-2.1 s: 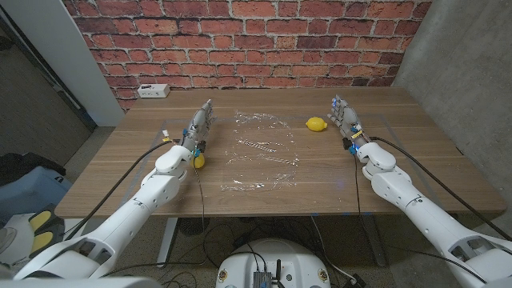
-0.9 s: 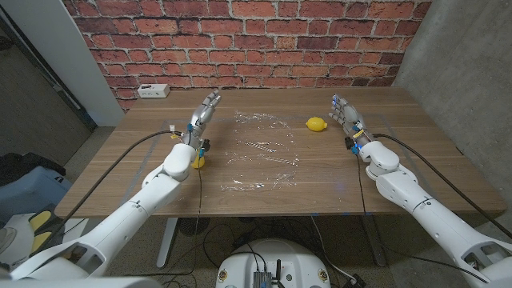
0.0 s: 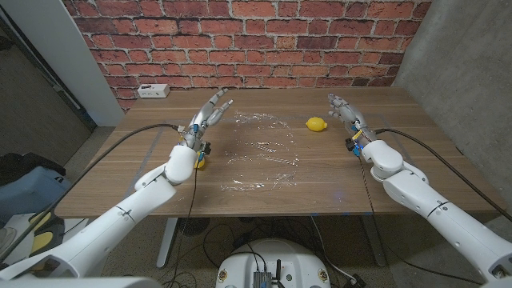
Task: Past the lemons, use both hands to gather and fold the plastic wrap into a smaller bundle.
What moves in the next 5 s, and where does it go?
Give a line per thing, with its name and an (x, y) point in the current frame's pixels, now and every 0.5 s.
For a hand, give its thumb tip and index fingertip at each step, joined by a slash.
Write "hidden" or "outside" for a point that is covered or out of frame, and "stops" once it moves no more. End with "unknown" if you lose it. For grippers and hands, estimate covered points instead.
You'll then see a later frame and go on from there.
left robot hand: (232, 101)/(226, 89) (238, 105)/(231, 91) (241, 111)/(234, 95) (240, 115)/(233, 100) (238, 120)/(232, 104) (237, 125)/(231, 108) (237, 131)/(230, 113) (234, 135)/(228, 117) (232, 139)/(225, 121) (230, 144)/(223, 126) (230, 150)/(224, 131)
right robot hand: (328, 113)/(330, 95) (328, 113)/(326, 96) (327, 111)/(325, 98) (322, 106)/(324, 99) (319, 110)/(322, 103) (316, 115)/(320, 107) (313, 120)/(318, 111) (313, 125)/(317, 116) (313, 131)/(317, 121) (315, 138)/(316, 128) (314, 144)/(315, 133)

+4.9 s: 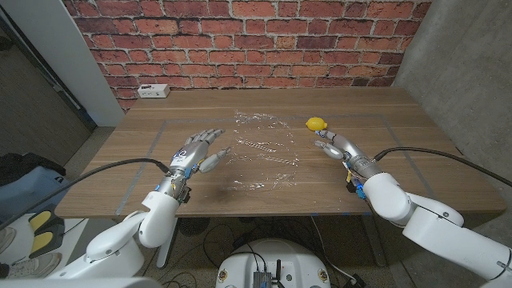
left robot hand: (230, 149)/(224, 130) (229, 154)/(224, 135) (229, 157)/(223, 139) (229, 161)/(224, 143) (228, 164)/(224, 147) (228, 168)/(225, 151) (227, 173)/(226, 155) (225, 179)/(225, 160) (224, 184)/(225, 164) (223, 187)/(223, 168) (222, 189)/(222, 171)
right robot hand: (314, 142)/(315, 132) (313, 149)/(314, 137) (312, 154)/(313, 143) (310, 158)/(310, 147) (307, 162)/(307, 150) (304, 166)/(303, 153) (300, 170)/(298, 158) (298, 177)/(295, 161) (295, 182)/(292, 163) (295, 184)/(289, 165) (295, 186)/(287, 166)

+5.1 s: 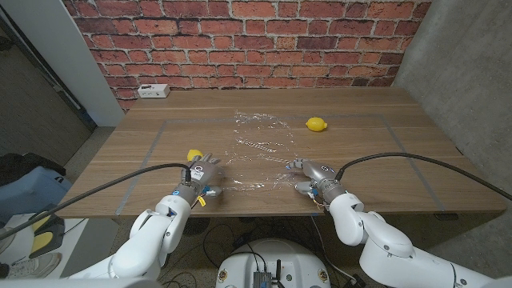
clear plastic wrap: (261, 152) (261, 152) (262, 152) (262, 151) (262, 151) (261, 150) (261, 149) (262, 146) (262, 143) (265, 142) (267, 142)
left robot hand: (222, 190)/(222, 172) (222, 190)/(223, 175) (224, 186)/(225, 178) (226, 181)/(226, 176) (225, 176)/(225, 171) (224, 173)/(223, 168) (222, 171)/(222, 167) (222, 167)/(222, 162) (224, 162)/(223, 157) (225, 157)/(224, 152) (226, 154)/(226, 149)
right robot hand: (295, 186)/(286, 166) (295, 186)/(286, 166) (294, 186)/(286, 166) (294, 185)/(284, 167) (293, 185)/(284, 172) (292, 183)/(286, 175) (291, 181)/(290, 178) (298, 174)/(295, 170) (302, 168)/(300, 165) (307, 164)/(305, 161) (312, 162)/(310, 158)

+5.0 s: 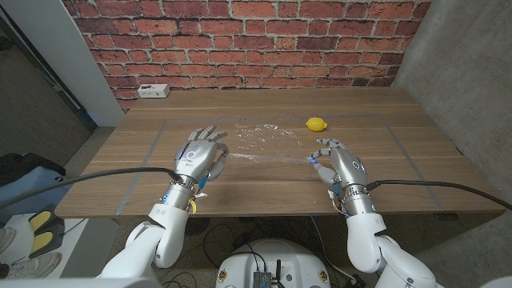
left robot hand: (226, 154)/(226, 149) (227, 148)/(226, 144) (227, 143)/(226, 139) (226, 138)/(226, 134) (224, 131)/(224, 127) (223, 126)/(223, 122) (223, 122)/(222, 118) (222, 118)/(222, 114) (222, 114)/(222, 110) (222, 111)/(222, 107) (222, 109)/(222, 105)
right robot hand: (312, 162)/(310, 158) (313, 158)/(311, 154) (313, 154)/(312, 150) (313, 148)/(311, 144) (311, 140)/(310, 137) (309, 133)/(307, 130) (308, 127)/(305, 125) (305, 123)/(303, 120) (304, 119)/(301, 116) (302, 116)/(299, 113) (300, 113)/(297, 111)

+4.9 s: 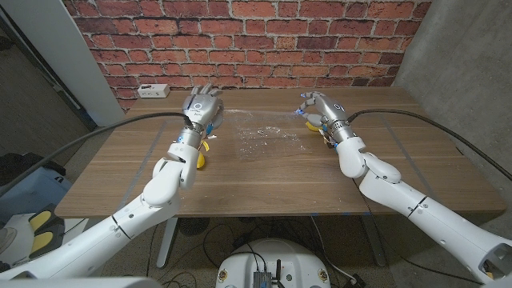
left robot hand: (222, 110)/(222, 106) (221, 108)/(221, 104) (220, 107)/(219, 103) (219, 106)/(219, 102) (220, 107)/(219, 103) (221, 109)/(220, 105) (221, 111)/(220, 107) (221, 114)/(220, 110) (221, 117)/(220, 112) stops
right robot hand: (300, 114)/(298, 111) (297, 111)/(294, 108) (294, 110)/(291, 107) (292, 110)/(289, 107) (291, 111)/(287, 109) (290, 113)/(286, 110) (289, 115)/(285, 113) (288, 117)/(284, 115) stops

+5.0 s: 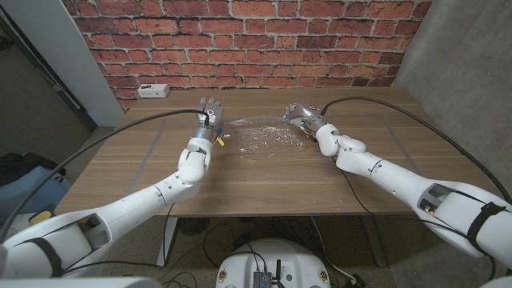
left robot hand: (222, 121)/(223, 110) (226, 122)/(226, 108) (233, 122)/(233, 108) (238, 123)/(237, 110) (243, 129)/(241, 116) (246, 135)/(244, 122) (247, 143)/(245, 127) (246, 149)/(243, 132) (243, 151)/(244, 134) (243, 153)/(246, 136) (243, 154)/(247, 139)
right robot hand: (287, 121)/(285, 116) (287, 121)/(284, 113) (286, 121)/(284, 113) (284, 122)/(282, 113) (283, 124)/(280, 115) (282, 127)/(279, 118) (280, 129)/(277, 120) stops

